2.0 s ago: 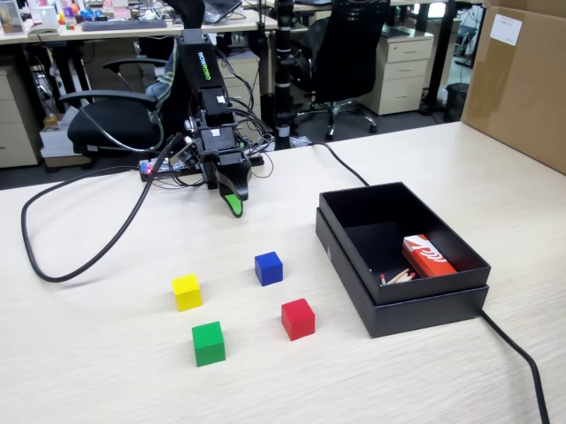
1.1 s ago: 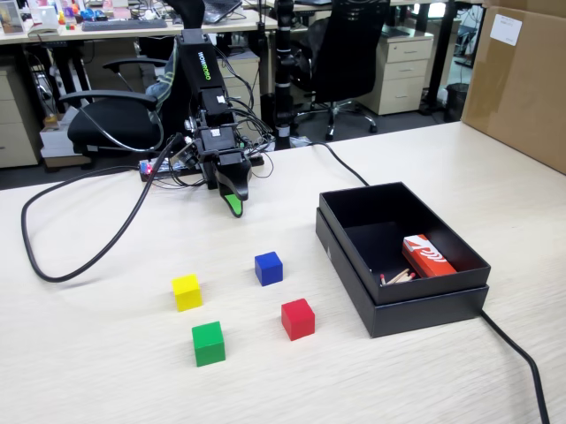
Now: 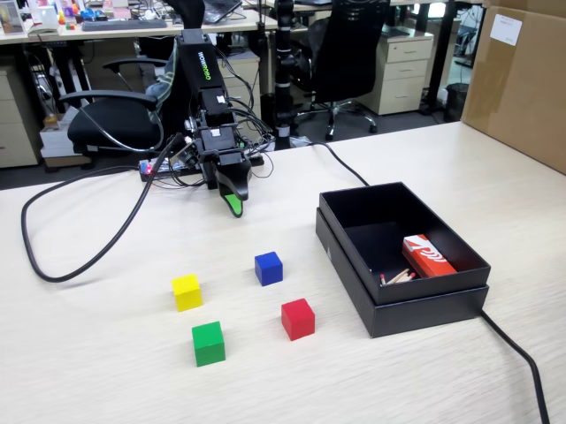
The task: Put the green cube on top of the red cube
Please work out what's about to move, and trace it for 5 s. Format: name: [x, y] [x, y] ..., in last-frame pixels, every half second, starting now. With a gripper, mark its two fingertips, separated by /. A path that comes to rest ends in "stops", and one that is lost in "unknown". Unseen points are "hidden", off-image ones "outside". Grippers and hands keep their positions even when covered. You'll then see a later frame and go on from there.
gripper: [239, 216]/[244, 200] [239, 216]/[244, 200] [242, 215]/[250, 201] [232, 199]/[239, 195] [218, 211]/[219, 208] [200, 257]/[199, 262] [197, 307]/[195, 319] [201, 328]/[200, 343] [204, 331]/[204, 348] [206, 333]/[207, 350] [207, 330]/[209, 347]

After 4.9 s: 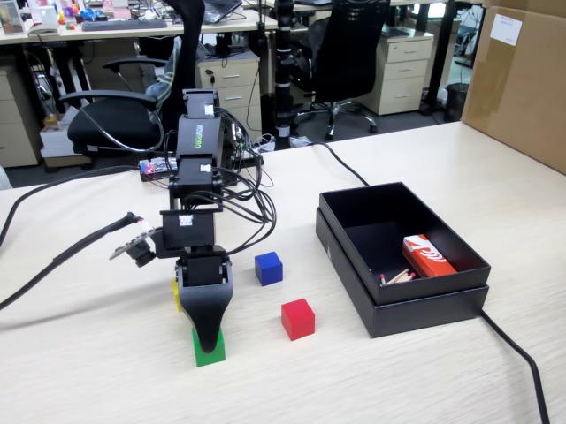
green cube: [209, 344] [213, 326] [217, 308] [245, 287] [290, 265] [294, 288] [298, 291] [300, 298] stops
gripper: [207, 334]/[209, 352] [210, 314]/[211, 329] [212, 295]/[214, 306] [239, 275]/[242, 284] [281, 254]/[288, 261] [285, 275]/[292, 283] [289, 278]/[296, 286] [289, 280]/[297, 287] [286, 272]/[295, 275] [267, 238]/[277, 231] [240, 205]/[245, 195]

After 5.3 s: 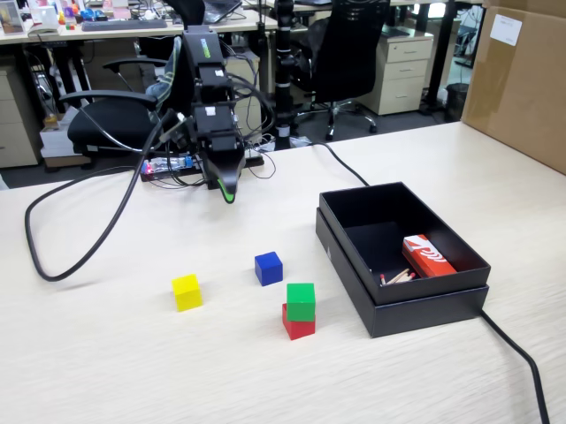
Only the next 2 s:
gripper: [230, 202]/[232, 193] [228, 217]/[233, 206] [229, 218]/[234, 203] [230, 219]/[236, 200] [231, 220]/[237, 198]

